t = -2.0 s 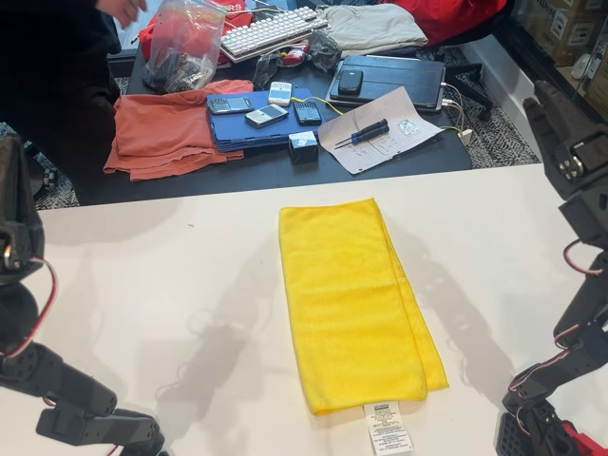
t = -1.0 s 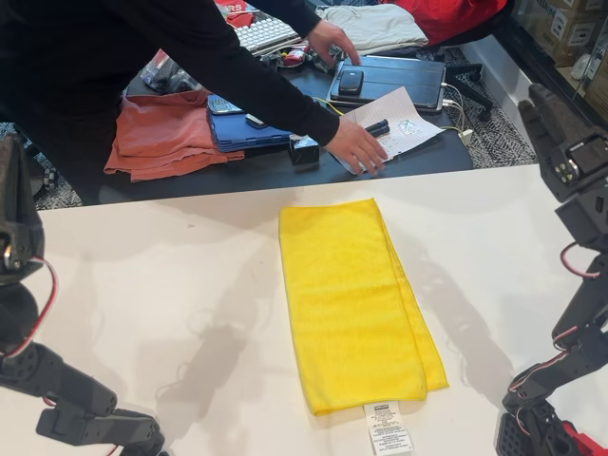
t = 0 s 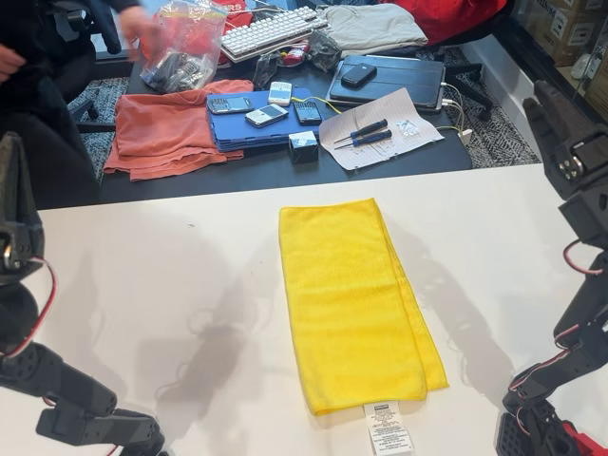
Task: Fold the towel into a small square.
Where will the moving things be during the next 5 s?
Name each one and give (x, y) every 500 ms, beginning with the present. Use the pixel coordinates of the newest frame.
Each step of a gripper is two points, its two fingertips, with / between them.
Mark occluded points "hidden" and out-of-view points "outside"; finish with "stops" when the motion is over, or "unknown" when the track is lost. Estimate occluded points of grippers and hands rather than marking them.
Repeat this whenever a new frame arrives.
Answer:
left gripper: (12, 134)/(19, 147) (12, 136)/(19, 148) (12, 136)/(19, 148) (12, 136)/(19, 148) (12, 136)/(19, 148) (12, 136)/(19, 148) (12, 136)/(19, 148) (12, 138)/(19, 150) (173, 172)/(173, 181) (250, 233)/(246, 238) (249, 239)/(245, 245)
right gripper: (538, 83)/(526, 100) (538, 83)/(526, 100) (538, 83)/(526, 100) (538, 83)/(526, 100) (538, 82)/(526, 100) (538, 82)/(526, 100) (539, 82)/(526, 100) (539, 79)/(528, 96) (495, 127)/(496, 150) (430, 247)/(447, 258) (416, 350)/(447, 352)

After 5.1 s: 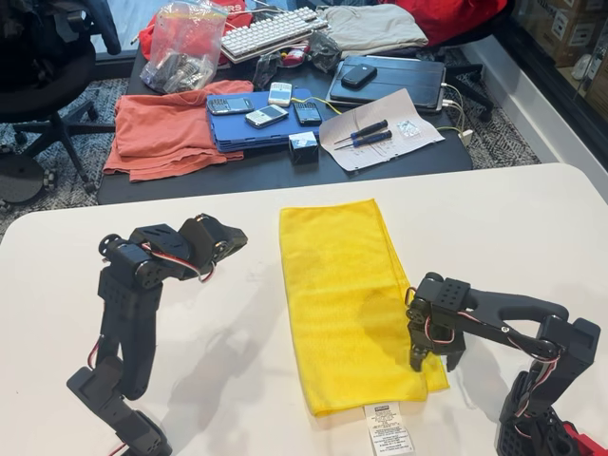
yellow towel: (353, 306) (353, 306) (360, 336) (365, 346) (368, 327) (371, 310) (371, 310) (371, 310) (371, 309) (370, 307) (368, 303)
left gripper: (246, 237)/(242, 244) (202, 218)/(199, 224) (209, 221)/(205, 228) (214, 223)/(209, 231) (218, 222)/(212, 232) (229, 227)/(223, 238) (349, 309)/(342, 313) (381, 313)/(369, 324) (377, 314)/(370, 318) (354, 290)/(349, 294) (331, 255)/(322, 263)
right gripper: (416, 370)/(449, 370) (408, 383)/(436, 387) (395, 386)/(409, 390) (387, 359)/(395, 367) (384, 287)/(403, 303) (387, 216)/(415, 240) (468, 166)/(487, 198) (495, 156)/(515, 194) (501, 154)/(515, 193) (513, 151)/(523, 191) (512, 152)/(522, 192)

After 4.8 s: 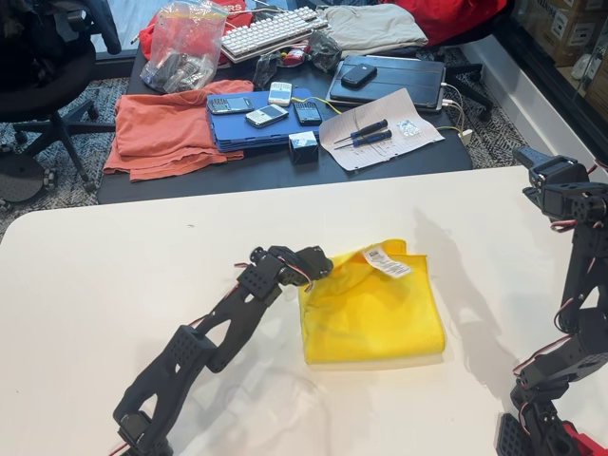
left gripper: (332, 265)/(327, 270) (331, 239)/(314, 254) (324, 245)/(312, 257) (316, 258)/(312, 264) (279, 231)/(274, 238) (242, 203)/(236, 212) (203, 185)/(190, 207) (214, 183)/(197, 209) (235, 197)/(219, 221) (230, 217)/(214, 245) (221, 219)/(205, 247)
right gripper: (514, 151)/(523, 191) (510, 153)/(521, 193) (507, 158)/(519, 197) (503, 165)/(517, 201) (482, 176)/(496, 207) (460, 186)/(476, 212) (432, 196)/(452, 220) (425, 181)/(445, 209) (424, 173)/(443, 204) (434, 181)/(452, 214) (443, 188)/(460, 218)

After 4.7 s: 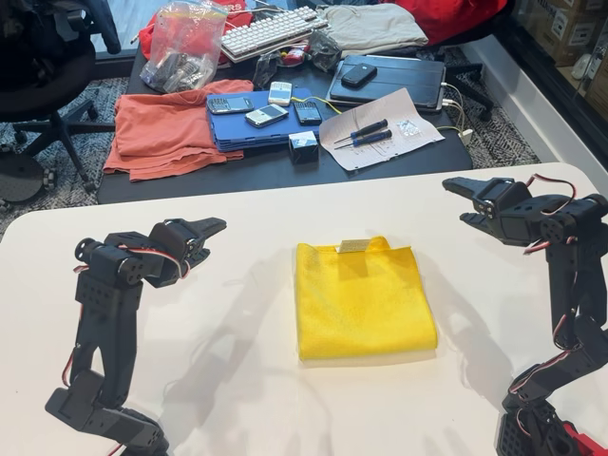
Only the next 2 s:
left gripper: (226, 224)/(209, 253) (217, 215)/(202, 244) (207, 208)/(195, 237) (196, 202)/(187, 234) (196, 175)/(198, 206)
right gripper: (443, 183)/(461, 217) (444, 191)/(459, 219) (446, 191)/(459, 217) (450, 181)/(460, 209) (440, 182)/(451, 209)

